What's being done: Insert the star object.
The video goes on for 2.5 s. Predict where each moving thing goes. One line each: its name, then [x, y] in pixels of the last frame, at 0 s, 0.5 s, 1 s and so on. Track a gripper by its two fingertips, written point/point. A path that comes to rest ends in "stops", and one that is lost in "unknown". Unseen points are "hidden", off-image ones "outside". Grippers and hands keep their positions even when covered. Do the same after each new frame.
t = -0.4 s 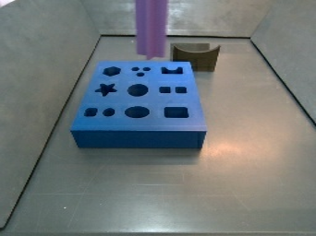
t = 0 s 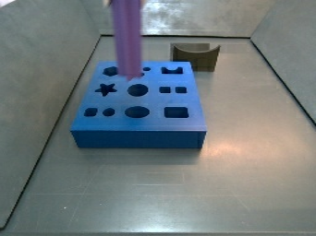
purple star peg: [127, 35] [108, 45] [99, 51] [97, 52] [101, 56] [108, 77]
blue shape-sorting board: [140, 103] [140, 103] [140, 103] [140, 103] [141, 103] [147, 106]
gripper: [136, 5]/[110, 5] [108, 26]/[86, 27] [103, 32]/[80, 35] [102, 30]/[79, 33] [106, 34]/[83, 36] [115, 60]/[95, 62]

